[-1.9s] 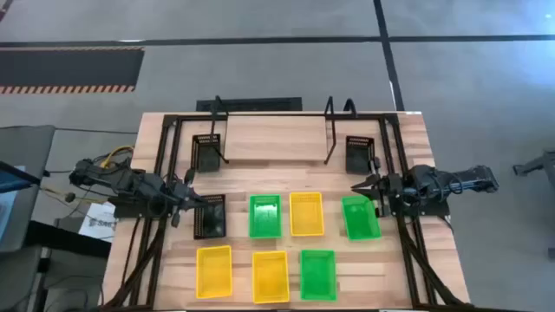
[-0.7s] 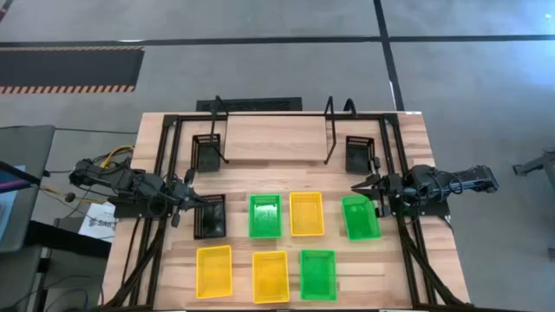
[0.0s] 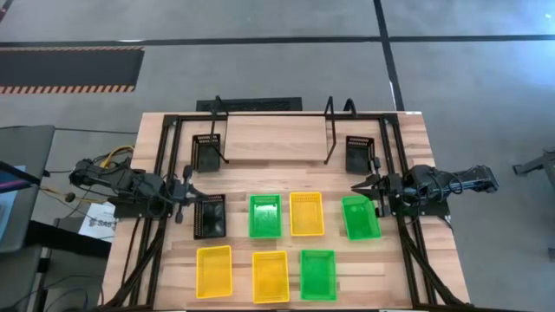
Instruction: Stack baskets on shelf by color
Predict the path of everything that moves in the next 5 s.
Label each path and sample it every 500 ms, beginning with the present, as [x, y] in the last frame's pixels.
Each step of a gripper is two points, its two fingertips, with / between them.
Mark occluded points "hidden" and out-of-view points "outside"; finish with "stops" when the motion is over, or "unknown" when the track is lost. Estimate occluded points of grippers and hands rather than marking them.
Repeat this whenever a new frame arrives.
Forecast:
robot's left gripper: [211, 200]/[211, 200] [207, 176]/[207, 176] [197, 165]/[197, 165] [184, 139]/[184, 139] [179, 129]/[179, 129] [173, 141]/[173, 141] stops
robot's right gripper: [352, 190]/[351, 186] [353, 189]/[352, 186] [363, 165]/[361, 163] [375, 144]/[374, 142] [379, 130]/[381, 129] [373, 140]/[376, 140] [380, 155]/[383, 155] [381, 158]/[388, 157] [370, 161]/[381, 161] [363, 163]/[373, 162] [369, 167]/[372, 166]

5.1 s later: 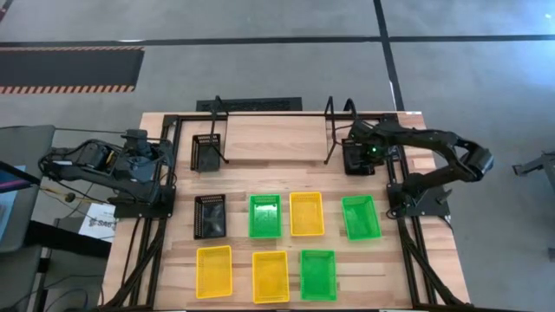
black plastic basket: [358, 157] [360, 138] [334, 115] [304, 116] [287, 131] [282, 133] [278, 135] [280, 134] [288, 131] [296, 129] [299, 130]
robot's left gripper: [172, 144]/[172, 144] [172, 145]/[172, 145] [172, 145]/[172, 145] [175, 154]/[175, 154] stops
robot's right gripper: [370, 166]/[371, 166] [376, 149]/[376, 149] [345, 116]/[345, 116] [301, 132]/[301, 132] [299, 140]/[299, 140] [286, 129]/[286, 129] [279, 144]/[279, 144] [297, 138]/[297, 138] [302, 135]/[302, 135] [306, 140]/[307, 140] [313, 142]/[313, 142]

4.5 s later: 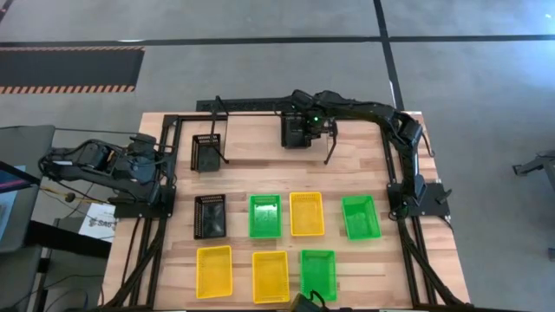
black plastic basket: [296, 129] [299, 130] [302, 132] [302, 132] [295, 131] [288, 130] [283, 130] [281, 129] [282, 129] [285, 131] [288, 132]
robot's right gripper: [306, 140]/[307, 140] [313, 142]/[313, 142] [313, 142]/[316, 141] [305, 141]/[313, 140] [298, 135]/[305, 134] [291, 135]/[298, 134] [288, 138]/[296, 137] [287, 126]/[295, 124] [279, 131]/[279, 131] [289, 136]/[289, 136] [298, 140]/[298, 140]

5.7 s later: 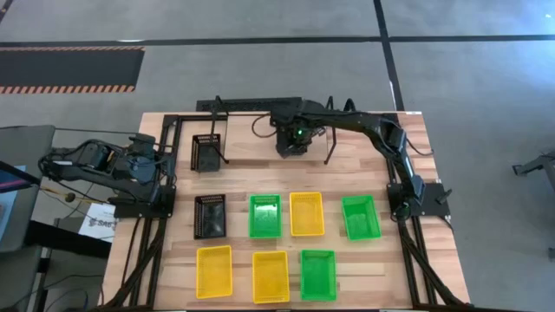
black plastic basket: [291, 136] [291, 136] [291, 136] [296, 136] [300, 137] [301, 136] [304, 136] stops
robot's right gripper: [300, 146]/[300, 146] [295, 138]/[295, 138] [296, 133]/[296, 133] [303, 136]/[303, 136] [297, 133]/[297, 133] [300, 123]/[300, 123] [307, 124]/[307, 124] [305, 116]/[305, 116] [302, 140]/[302, 140] [308, 163]/[308, 163] [301, 161]/[301, 161]

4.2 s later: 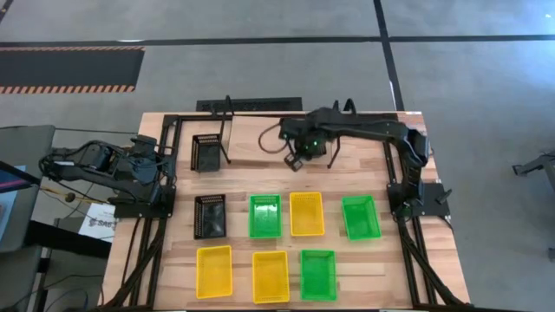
robot's left gripper: [176, 157]/[176, 157] [176, 159]/[176, 159] [176, 159]/[176, 159] [176, 159]/[176, 159] [176, 159]/[176, 159] [171, 159]/[171, 159] [175, 162]/[175, 162] [181, 166]/[181, 166] [188, 159]/[188, 159] [189, 150]/[192, 151] [189, 149]/[196, 149]
robot's right gripper: [307, 155]/[307, 155] [306, 162]/[306, 162] [299, 161]/[299, 161] [289, 158]/[289, 158] [298, 142]/[298, 142] [311, 137]/[311, 137] [337, 115]/[337, 115] [359, 110]/[359, 110] stops

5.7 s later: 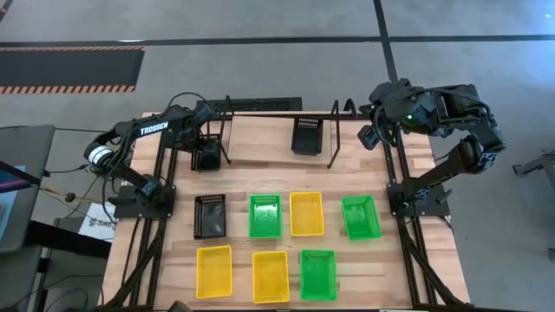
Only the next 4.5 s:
black plastic basket: [206, 153] [195, 140] [185, 128] [179, 127] [213, 117] [249, 113] [278, 117] [306, 120] [306, 122] [304, 125]
robot's left gripper: [193, 152]/[198, 153] [181, 154]/[181, 154] [171, 127]/[171, 127] [166, 127]/[166, 127] [191, 113]/[191, 113] [263, 114]/[263, 114] [292, 114]/[292, 114] [293, 117]/[293, 117] [293, 119]/[293, 119] [289, 124]/[289, 124]

